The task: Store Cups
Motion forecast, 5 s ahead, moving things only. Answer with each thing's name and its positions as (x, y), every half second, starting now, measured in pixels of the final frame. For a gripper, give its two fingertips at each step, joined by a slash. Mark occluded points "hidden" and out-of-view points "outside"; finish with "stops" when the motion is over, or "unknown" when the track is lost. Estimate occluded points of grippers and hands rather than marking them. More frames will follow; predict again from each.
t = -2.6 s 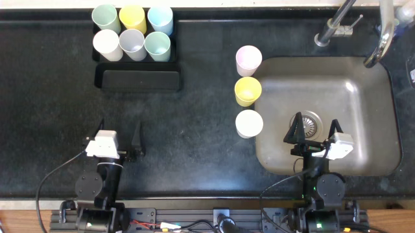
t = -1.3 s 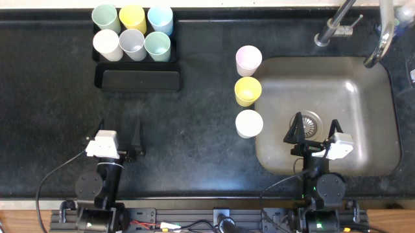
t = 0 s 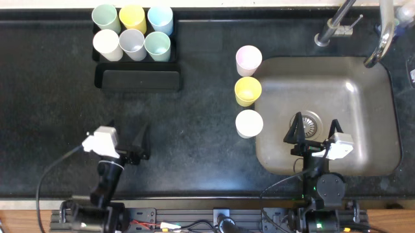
pink plastic cup: (248, 61) (248, 61) (248, 61) (248, 61) (248, 61) (248, 61) (247, 60) (226, 47) (115, 61) (106, 72) (101, 70)
robot's left gripper: (112, 120)/(144, 124) (140, 76)/(169, 66) (224, 55)/(258, 53) (221, 54)/(251, 49) (216, 59)/(247, 53) (218, 64)/(247, 59) (233, 58)/(238, 57) (210, 46)/(210, 46) (98, 69)/(98, 69) (91, 88)/(92, 87) (88, 81)/(89, 81)

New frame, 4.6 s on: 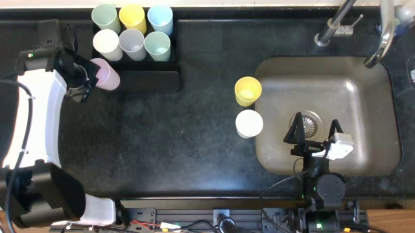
pink plastic cup: (104, 74) (100, 69) (99, 66) (101, 67) (103, 69) stops
yellow plastic cup: (248, 91) (248, 91) (248, 91) (248, 91) (248, 91) (248, 91) (248, 91) (248, 91) (248, 91) (248, 91) (239, 87)
robot's left gripper: (91, 84)/(91, 84) (87, 77)/(87, 77) (88, 75)/(88, 75) (91, 76)/(92, 76) (93, 76)/(93, 76) (89, 83)/(101, 65) (83, 83)/(101, 56) (162, 74)/(193, 59) (213, 91)/(245, 86) (215, 94)/(246, 90) (225, 93)/(236, 91)

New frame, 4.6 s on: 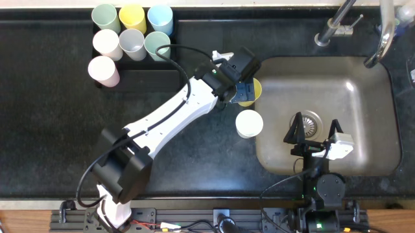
yellow plastic cup: (248, 91) (237, 85) (226, 80) (139, 61) (122, 63) (128, 63) (131, 67) (131, 70) stops
robot's left gripper: (215, 95)/(245, 90) (228, 93)/(234, 92) (211, 81)/(211, 81) (109, 69)/(109, 69) (111, 74)/(111, 74) (119, 72)/(119, 71) (120, 73)/(120, 73) (115, 82)/(131, 64) (107, 87)/(129, 63) (68, 129)/(97, 98) (78, 108)/(117, 109)

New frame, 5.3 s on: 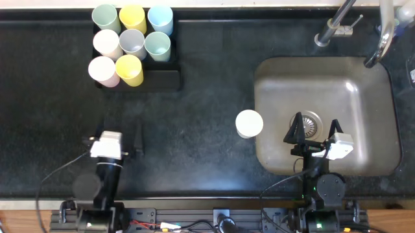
white plastic cup: (249, 124) (249, 124) (249, 124) (249, 124) (249, 124) (249, 124) (249, 124) (249, 124) (249, 124) (238, 117) (188, 84)
robot's right gripper: (301, 114)/(336, 121) (301, 114)/(336, 121) (301, 114)/(336, 121) (299, 115)/(334, 121) (303, 105)/(345, 112) (259, 111)/(292, 95) (252, 127)/(277, 108) (254, 124)/(278, 105) (255, 121)/(258, 119) (257, 106)/(257, 105) (201, 48)/(201, 48)

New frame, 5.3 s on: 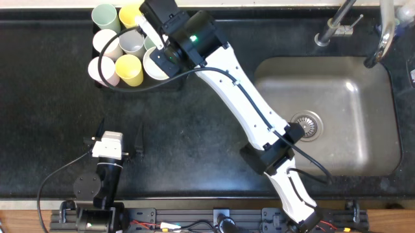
white plastic cup: (159, 64) (164, 69) (162, 67) (163, 69) (164, 70) (165, 72) stops
robot's right gripper: (173, 55)/(173, 55) (177, 62)/(177, 62) (174, 61)/(175, 61) (174, 63)/(174, 63) (176, 63)/(176, 63) (177, 65)/(177, 65) (180, 71)/(180, 70) (170, 81)/(188, 58) (169, 56)/(192, 32) (255, 8)/outside (297, 95)/(342, 95)

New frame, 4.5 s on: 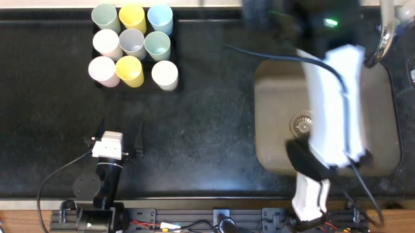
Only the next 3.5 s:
robot's right gripper: (255, 8)/outside (297, 95)/(342, 95) (295, 139)/(334, 141) (306, 113)/(343, 119) stops

